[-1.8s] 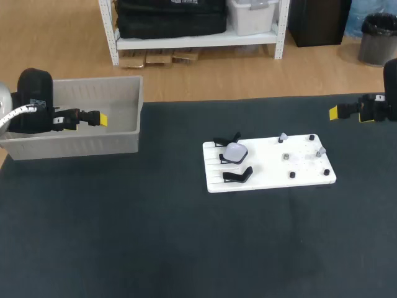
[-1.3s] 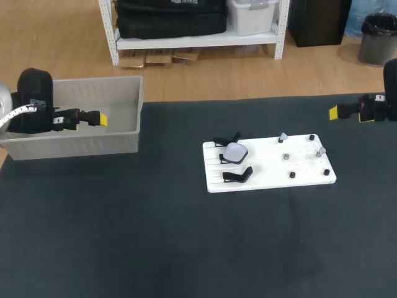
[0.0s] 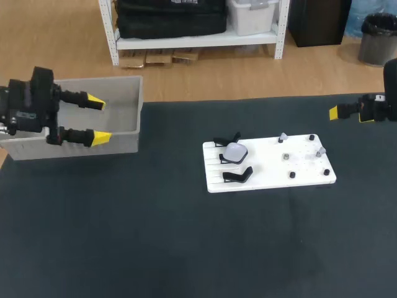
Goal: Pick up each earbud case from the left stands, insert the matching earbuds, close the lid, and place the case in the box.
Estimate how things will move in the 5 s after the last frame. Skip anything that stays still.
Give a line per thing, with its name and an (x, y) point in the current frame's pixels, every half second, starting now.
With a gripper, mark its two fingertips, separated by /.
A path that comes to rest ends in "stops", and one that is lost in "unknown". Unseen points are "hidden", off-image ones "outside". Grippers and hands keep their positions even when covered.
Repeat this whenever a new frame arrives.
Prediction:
robot's left gripper: (103, 106)/(109, 135) (143, 123)/(148, 151) (176, 134)/(184, 163) (189, 134)/(197, 162) (200, 138)/(208, 165) (215, 140)/(219, 166) (223, 143)/(228, 161) (230, 147)/(233, 160) (232, 149)/(236, 160) (234, 152)/(236, 159) (234, 148)/(236, 154)

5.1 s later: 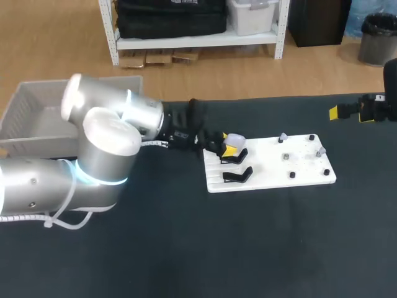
lavender earbud case: (234, 143) (241, 130) (250, 121) (259, 119) (258, 120) (255, 118) (251, 111) (254, 108) (257, 114) (254, 113) (251, 112)
robot's left gripper: (234, 144)/(235, 150) (234, 129)/(235, 135) (250, 119)/(251, 127) (259, 119)/(260, 126) (259, 119)/(260, 127) (257, 122)/(258, 129) (250, 112)/(251, 119) (257, 108)/(259, 115) (259, 117)/(261, 124) (256, 115)/(258, 121) (252, 114)/(254, 120)
robot's right gripper: (333, 116)/(361, 119) (316, 124)/(344, 123) (279, 131)/(306, 128) (267, 130)/(293, 126) (268, 125)/(293, 122) (274, 119)/(300, 115) (305, 128)/(334, 118) (307, 131)/(340, 117) (314, 152)/(348, 138) (313, 155)/(347, 142) (310, 157)/(342, 144)

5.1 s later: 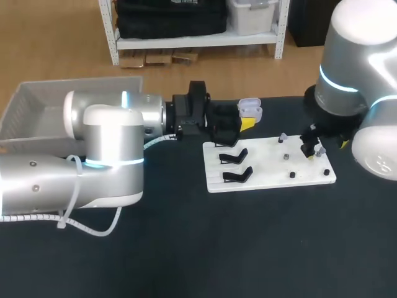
lavender earbud: (321, 151) (321, 151) (321, 151) (323, 151) (329, 144) (323, 126) (325, 120) (314, 114) (294, 111) (282, 107) (269, 102)
robot's right gripper: (312, 158)/(340, 146) (319, 158)/(335, 151) (318, 156)/(332, 151) (322, 155)/(328, 153) (328, 147)/(334, 145) (323, 129)/(330, 127) (324, 126)/(331, 124) (312, 117)/(320, 117) (296, 113)/(303, 115) (285, 112)/(292, 115) (271, 103)/(276, 106)

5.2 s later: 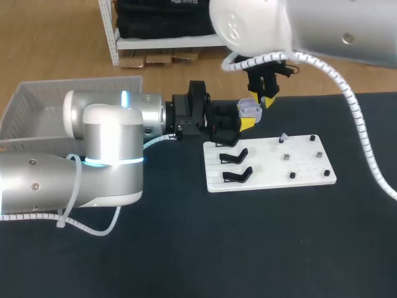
lavender earbud: (263, 101) (252, 102) (252, 104) (253, 105) (253, 108) stops
robot's right gripper: (265, 104)/(270, 106) (254, 105)/(260, 107) (254, 106)/(259, 109) (254, 108)/(259, 110) (254, 110)/(259, 113) (250, 107)/(262, 112) (245, 95)/(263, 101) (262, 96)/(303, 109) (273, 97)/(313, 116) (283, 111)/(321, 125) (279, 126)/(312, 139)

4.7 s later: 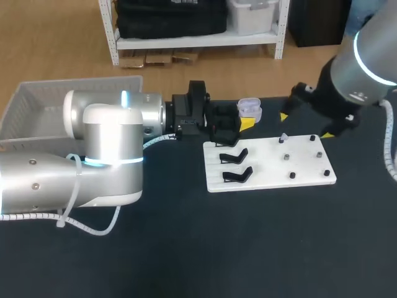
lavender earbud: (284, 137) (284, 137) (284, 137) (284, 137) (284, 137) (284, 138) (285, 138) (289, 132) (293, 127) (293, 114) (293, 104)
robot's right gripper: (287, 119)/(322, 134) (275, 129)/(304, 140) (276, 136)/(296, 143) (278, 139)/(293, 144) (278, 139)/(291, 144) (279, 139)/(289, 143) (282, 141)/(289, 144) (281, 141)/(287, 143) (290, 132)/(296, 134) (291, 119)/(298, 120) (289, 106)/(296, 107)

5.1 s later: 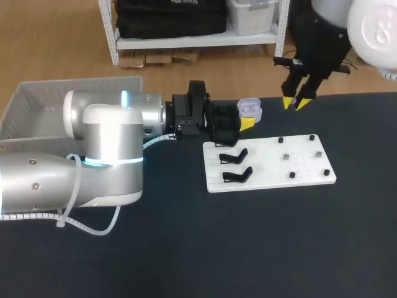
lavender earbud: (293, 102) (266, 97) (253, 100) (250, 102) (250, 105) (249, 107) (249, 108) stops
robot's right gripper: (289, 107)/(296, 107) (258, 101)/(265, 100) (249, 101)/(255, 99) (246, 106)/(252, 103) (245, 107)/(251, 105) (246, 107)/(252, 104) (245, 110)/(251, 108) stops

